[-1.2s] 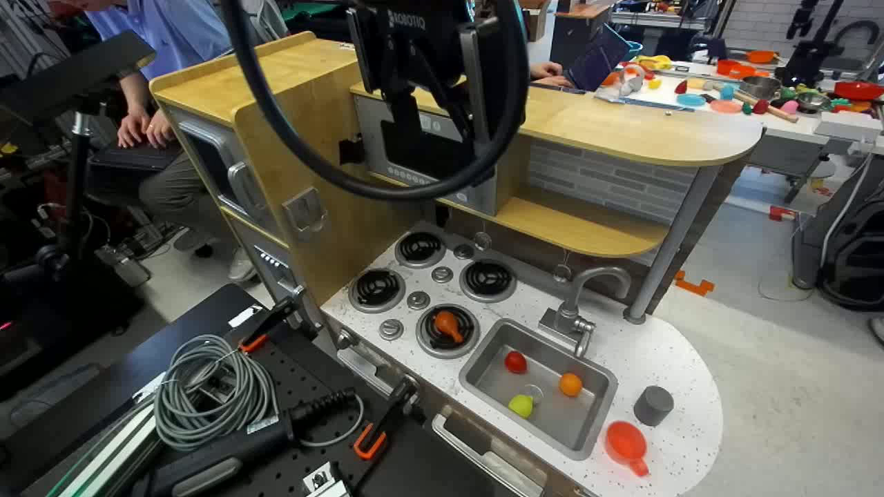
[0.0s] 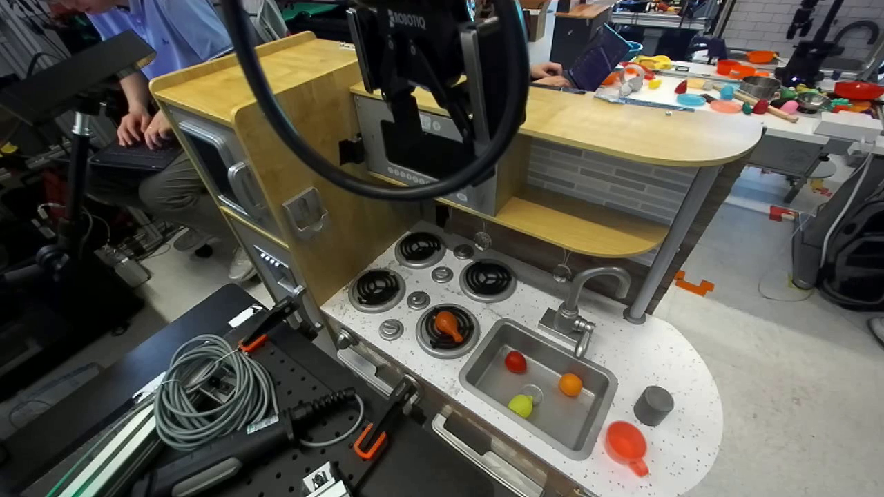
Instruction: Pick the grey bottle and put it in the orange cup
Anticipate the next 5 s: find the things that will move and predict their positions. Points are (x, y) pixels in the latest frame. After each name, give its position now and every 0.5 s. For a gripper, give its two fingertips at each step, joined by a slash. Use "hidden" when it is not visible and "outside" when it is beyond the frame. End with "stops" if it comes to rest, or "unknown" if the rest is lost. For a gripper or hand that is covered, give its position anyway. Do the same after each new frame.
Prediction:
gripper: (483, 179)/(417, 144) (480, 197)/(415, 160) (539, 293)/(468, 247) (606, 375)/(530, 331) (641, 459)/(569, 415) (689, 482)/(617, 442) (698, 461)/(631, 425) (697, 444)/(634, 412) (691, 424)/(632, 398) (667, 412)/(630, 396) (679, 408)/(654, 398)

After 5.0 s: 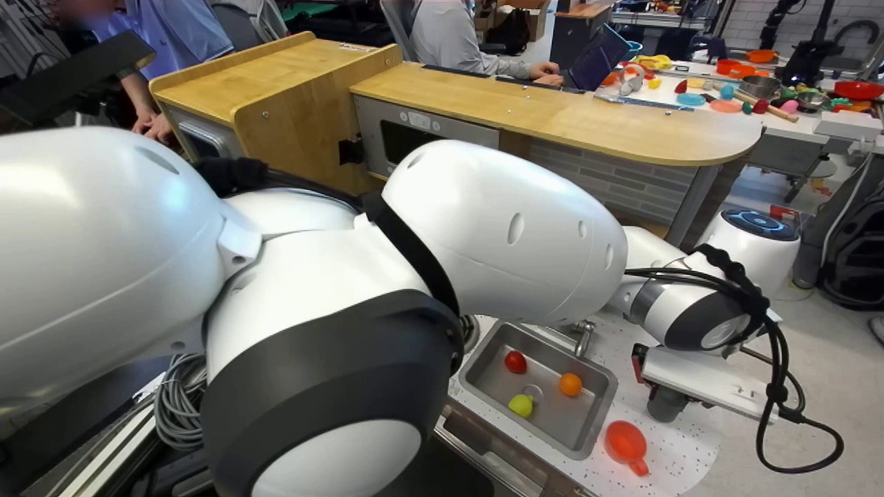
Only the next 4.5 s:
grey bottle: (667, 400) (688, 398) (665, 413) (644, 421) (634, 420) (625, 419) (629, 428) (630, 430) stops
gripper: (679, 408)/(654, 398) (705, 402)/(677, 392) (684, 424)/(656, 411) (632, 441)/(607, 428) (616, 438)/(591, 425) (624, 420)/(598, 408) (645, 435)/(617, 421) (644, 435)/(618, 421) (641, 442)/(616, 428) (658, 438)/(618, 417)

